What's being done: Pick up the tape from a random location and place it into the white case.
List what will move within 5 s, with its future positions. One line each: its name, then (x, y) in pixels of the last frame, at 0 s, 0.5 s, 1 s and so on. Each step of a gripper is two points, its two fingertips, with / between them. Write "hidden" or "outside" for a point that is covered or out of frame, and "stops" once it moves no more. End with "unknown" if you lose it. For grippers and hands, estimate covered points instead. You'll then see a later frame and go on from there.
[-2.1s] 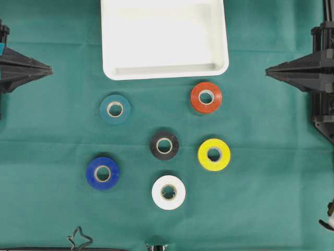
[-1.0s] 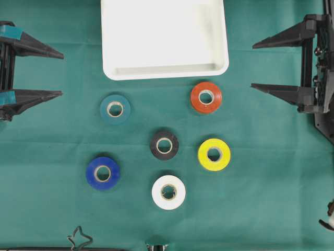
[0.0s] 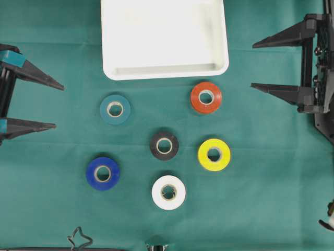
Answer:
robot's left gripper: (67, 85)/(55, 132) (114, 96)/(103, 142) (185, 116)/(175, 163) (235, 129)/(226, 177) (242, 132)/(232, 180) (243, 138)/(234, 183) (239, 137)/(229, 183) (238, 138)/(229, 183) (236, 143)/(227, 186) (225, 146)/(217, 184) (222, 150)/(214, 185)
robot's right gripper: (254, 90)/(255, 44) (254, 89)/(255, 43) (252, 90)/(253, 44) (250, 91)/(251, 45) (250, 90)/(251, 45) (250, 91)/(250, 46) (248, 91)/(249, 47) stops

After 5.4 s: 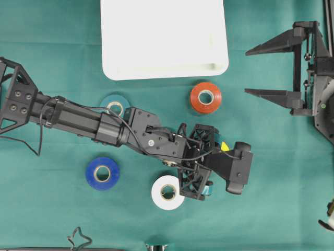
yellow tape roll: (214, 155) (214, 155) (213, 156) (213, 156) (217, 154) (220, 149) (223, 147) (225, 146) (227, 144) (214, 101) (200, 60)
robot's left gripper: (220, 154)/(212, 188) (218, 156)/(211, 186) (215, 165)/(214, 174) (215, 165)/(213, 173) (218, 164)/(216, 173) (222, 160)/(220, 171) (229, 161)/(226, 173) (229, 158)/(226, 171) (229, 158)/(226, 171) (223, 148)/(220, 161) (205, 61)/(205, 73)

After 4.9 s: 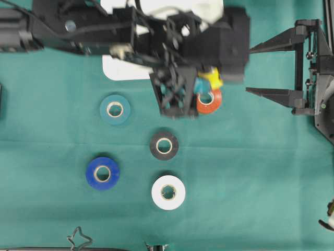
yellow tape roll: (202, 65) (189, 38) (176, 11) (170, 1) (167, 1) (166, 10) (165, 21) (165, 32) (164, 38) stops
robot's left gripper: (209, 75)/(209, 86) (189, 11)/(191, 22) (182, 2)/(184, 12) (169, 6)/(171, 17) (169, 6)/(171, 16) (171, 17)/(173, 27) (171, 34)/(173, 43) (170, 40)/(172, 47) (165, 28)/(173, 60) (165, 25)/(172, 58) (167, 7)/(175, 45)

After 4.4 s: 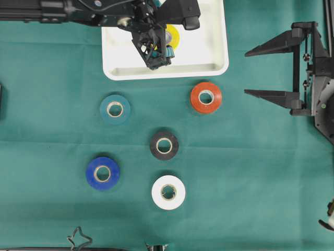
robot's left gripper: (164, 27)/(171, 59) (166, 10)/(173, 47) (175, 27)/(179, 67) (181, 59)/(180, 100) (148, 48)/(147, 93) (95, 42)/(94, 89) (79, 55)/(78, 98) (72, 57)/(71, 99) stops
robot's right gripper: (247, 95)/(248, 52) (247, 95)/(248, 52) (247, 95)/(248, 52) (248, 95)/(248, 52) (249, 94)/(249, 51) (249, 94)/(250, 51) (250, 96)/(251, 53) (250, 96)/(251, 54) (235, 101)/(235, 59) (193, 112)/(191, 70) (134, 125)/(131, 83)

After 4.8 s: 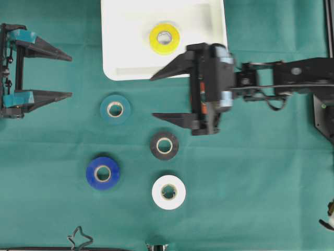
robot's right gripper: (153, 119)/(151, 77) (102, 133)/(99, 90) (90, 135)/(88, 93) (98, 135)/(98, 97) (105, 133)/(106, 96) (107, 132)/(108, 95) (107, 132)/(109, 94) (109, 134)/(111, 99) (112, 137)/(115, 105) (112, 137)/(115, 106) (113, 125)/(115, 114)

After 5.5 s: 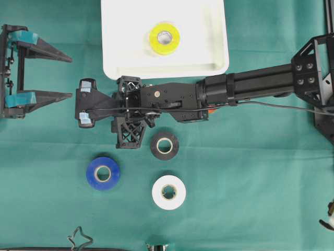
robot's right gripper: (113, 125)/(115, 114) (114, 125)/(115, 113) (112, 126)/(113, 114) (111, 115)/(112, 101) (110, 106)/(112, 91) (112, 105)/(114, 90) (112, 105)/(114, 90) (113, 105)/(114, 90) (123, 106)/(124, 91) (162, 105)/(163, 90) (204, 103)/(205, 87)

